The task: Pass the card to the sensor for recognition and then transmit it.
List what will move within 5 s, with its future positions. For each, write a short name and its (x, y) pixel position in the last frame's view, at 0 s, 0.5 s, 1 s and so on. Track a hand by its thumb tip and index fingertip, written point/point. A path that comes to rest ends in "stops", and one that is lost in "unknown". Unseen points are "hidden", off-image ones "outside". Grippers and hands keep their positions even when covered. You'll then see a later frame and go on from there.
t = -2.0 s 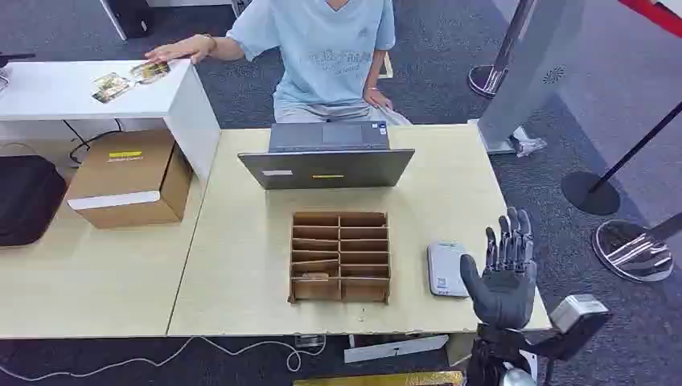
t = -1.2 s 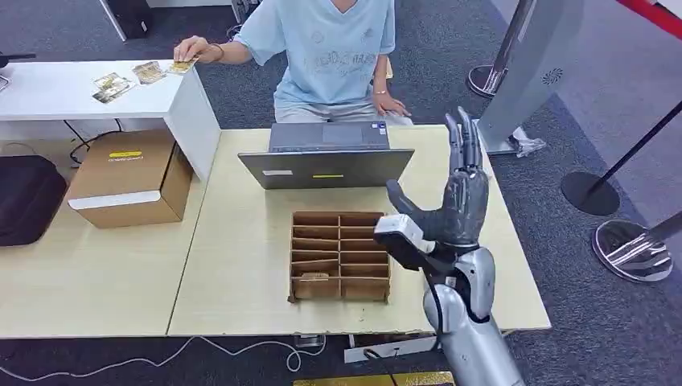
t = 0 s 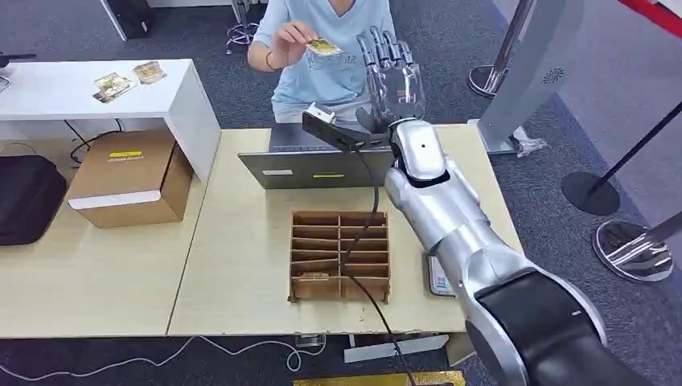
gold patterned card: (323, 47) (347, 87) (353, 83) (356, 73) (387, 91) (424, 117) (476, 198) (470, 255) (454, 262) (465, 249) (486, 236)
robot hand: (359, 110)/(360, 37) (355, 110)/(354, 36) (355, 93)/(354, 58) (357, 81)/(356, 61) (388, 99)/(395, 85) (426, 124)/(442, 116) (480, 206)/(492, 204) (472, 261)/(485, 259) (457, 268)/(474, 264) (469, 256)/(482, 251) (489, 242)/(502, 238)
human hand on the left: (307, 43)/(315, 38) (332, 81)/(342, 77) (333, 79)/(343, 74) (342, 81)/(342, 66) (337, 95)/(334, 87) (328, 112)/(324, 115) (323, 116)/(321, 125) stops
human hand on the right: outside outside outside outside outside (375, 125)/(380, 131) (368, 124)/(370, 131) (351, 121)/(348, 129) (347, 121)/(342, 129) stops

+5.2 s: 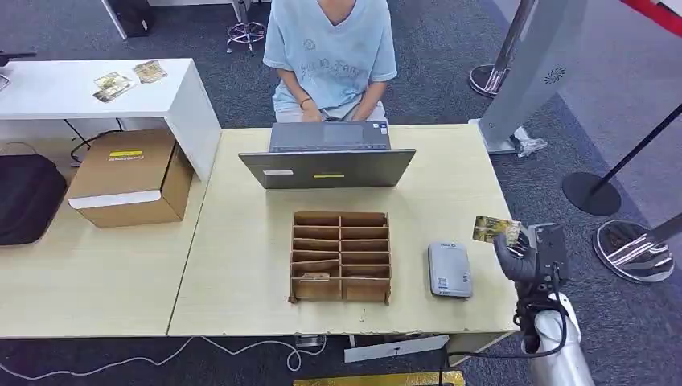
gold patterned card: (497, 230) (490, 230) (483, 230) (481, 227) (495, 235) (499, 237) (497, 238) (491, 241) (488, 243) (481, 245) (474, 249)
robot hand: (500, 236)/(513, 232) (494, 235)/(506, 232) (488, 234)/(500, 232) (486, 230)/(498, 228) (501, 239)/(511, 236) (504, 240)/(515, 237) (503, 241)/(513, 237) (498, 243)/(508, 239) (494, 245)/(505, 240) (487, 247)/(497, 243) (481, 251)/(490, 246)

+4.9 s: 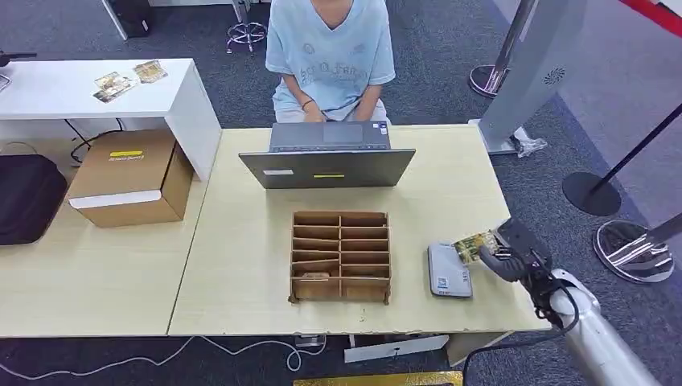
gold patterned card: (475, 247) (471, 253) (469, 257) (469, 259) (469, 261) (470, 250) (471, 236) (450, 184) (416, 122) (386, 110) (357, 98)
robot hand: (482, 250)/(491, 245) (478, 256)/(487, 250) (475, 260)/(485, 253) (475, 262)/(485, 256) (475, 263)/(485, 257) (477, 252)/(486, 244) (478, 239)/(487, 228) (454, 188)/(467, 178) (423, 127)/(436, 114) (390, 117)/(397, 101) (358, 107)/(358, 87)
human hand on the left: (324, 117)/(323, 125) (324, 117)/(323, 125) (324, 117)/(323, 125) (324, 117)/(323, 125) (324, 117)/(323, 125) (324, 117)/(323, 125) (324, 117)/(323, 125) (324, 117)/(323, 125) (324, 117)/(323, 125) (320, 103)/(321, 111) (315, 90)/(319, 98)

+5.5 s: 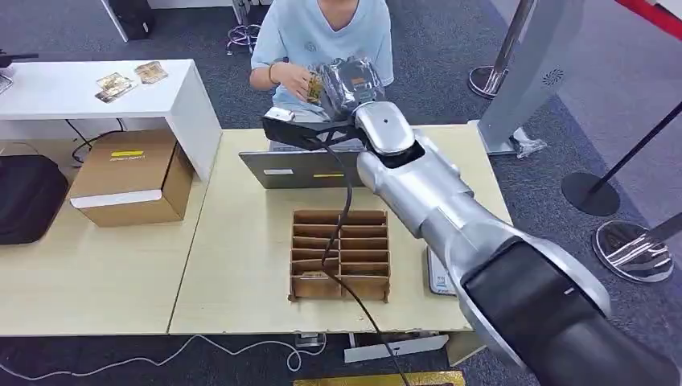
gold patterned card: (328, 86) (337, 86) (343, 86) (341, 85) (307, 61) (210, 12) (147, 40) (135, 69) stops
robot hand: (325, 97)/(319, 74) (337, 97)/(330, 72) (349, 99)/(340, 64) (359, 101)/(350, 41) (375, 94)/(373, 27) (412, 78)/(420, 6) (459, 100)/(479, 28) (491, 170)/(533, 99) (518, 251)/(582, 187) (485, 270)/(523, 212) (453, 290)/(464, 237)
human hand on the left: (311, 76)/(317, 84) (324, 88)/(329, 96) (334, 97)/(339, 105) (331, 91)/(338, 100) (302, 67)/(308, 75) (215, 23)/(212, 23) (155, 37)/(143, 35) (205, 64)/(193, 67) (300, 79)/(287, 87) (300, 81)/(298, 88) (299, 82)/(309, 89)
human hand on the right: outside outside outside outside outside (354, 124)/(350, 131) (356, 124)/(352, 131) (364, 124)/(361, 132) (376, 125)/(377, 132) (377, 112)/(375, 119) (378, 100)/(372, 107)

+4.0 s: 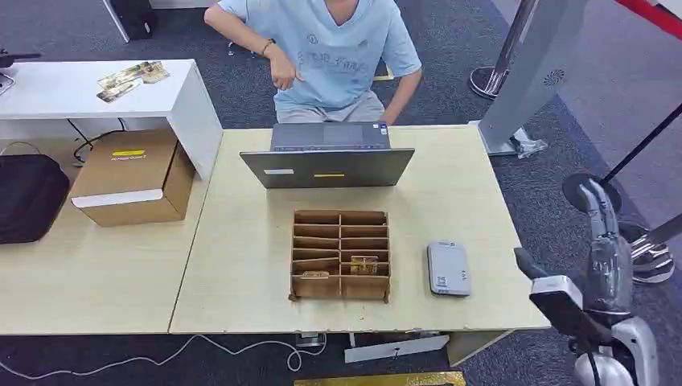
robot hand: (518, 251)/(582, 187) (485, 270)/(523, 212) (453, 290)/(464, 237) (408, 286)/(450, 227) (406, 285)/(449, 229) (407, 284)/(449, 229) (405, 286)/(448, 229) (415, 287)/(441, 227) (402, 279)/(421, 222) (396, 274)/(415, 216) (387, 267)/(391, 230)
human hand on the left: (300, 79)/(287, 87) (300, 81)/(298, 88) (299, 82)/(309, 89) stops
human hand on the right: (376, 125)/(377, 132) (377, 112)/(375, 119) (378, 100)/(372, 107) (374, 106)/(367, 112) stops

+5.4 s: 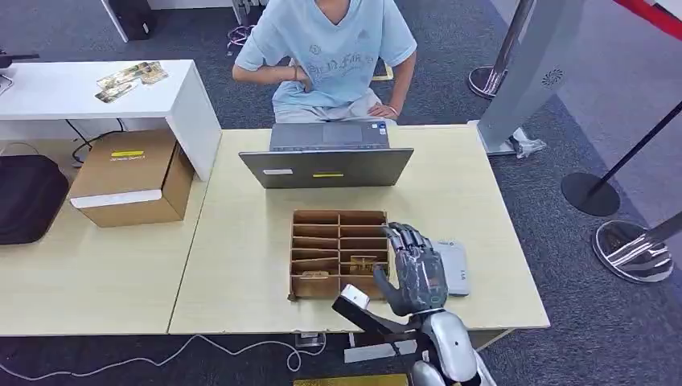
robot hand: (377, 269)/(384, 229) (365, 271)/(370, 240) (364, 269)/(368, 238) (364, 269)/(368, 239) (365, 269)/(368, 241) (365, 270)/(368, 244) (365, 270)/(368, 246) (365, 271)/(367, 249) (366, 273)/(365, 252) (367, 275)/(365, 256) (368, 274)/(365, 260)
human hand on the left: (300, 81)/(311, 90) (300, 81)/(311, 90) (300, 81)/(311, 90) (300, 81)/(311, 90) (307, 105)/(307, 114) (313, 116)/(309, 124) (318, 116)/(315, 124) (323, 117)/(322, 125) stops
human hand on the right: (375, 106)/(369, 112) (375, 106)/(369, 112) (375, 106)/(369, 112) (375, 106)/(369, 112) (372, 109)/(369, 117) (366, 112)/(364, 121) (358, 116)/(355, 125) (350, 120)/(347, 129) stops

